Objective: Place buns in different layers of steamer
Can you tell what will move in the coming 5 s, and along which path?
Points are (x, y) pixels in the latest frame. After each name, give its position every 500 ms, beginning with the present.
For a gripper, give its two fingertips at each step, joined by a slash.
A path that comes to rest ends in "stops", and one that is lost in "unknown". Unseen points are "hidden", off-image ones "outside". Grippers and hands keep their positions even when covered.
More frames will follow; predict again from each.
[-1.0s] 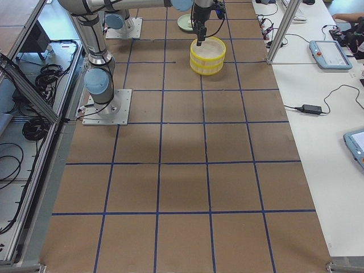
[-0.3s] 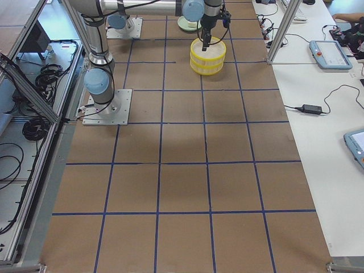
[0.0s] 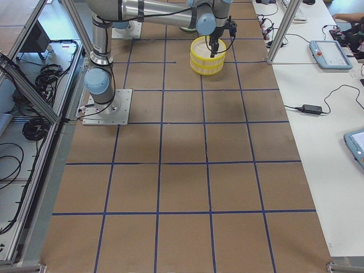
yellow steamer layer: (208, 52) (208, 52) (207, 51) (207, 52) (210, 62) (210, 70) (209, 74) (210, 70) (212, 65) (214, 57) (214, 50)
black robot gripper: (212, 57)/(213, 53) (211, 63)/(212, 58) (207, 63)/(208, 61) (208, 63)/(208, 61) (215, 74)/(215, 72) (216, 82)/(216, 80) (214, 86)/(214, 84) (214, 82)/(214, 80) (213, 77)/(214, 75) (212, 70)/(212, 68) (209, 60)/(209, 58)

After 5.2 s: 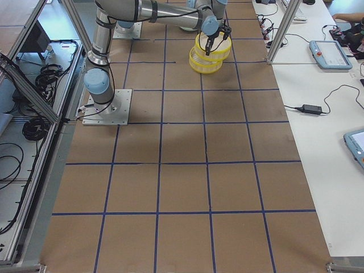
yellow steamer layer: (213, 46) (210, 48) (208, 49) stops
black robot gripper: (207, 55)/(208, 53) (204, 57)/(205, 55) (203, 58)/(203, 56) (202, 59)/(203, 57) (201, 60)/(203, 57) (200, 58)/(201, 55) (199, 56)/(200, 52) (198, 53)/(199, 48) (197, 47)/(198, 43) (196, 44)/(198, 40) (196, 43)/(197, 39)

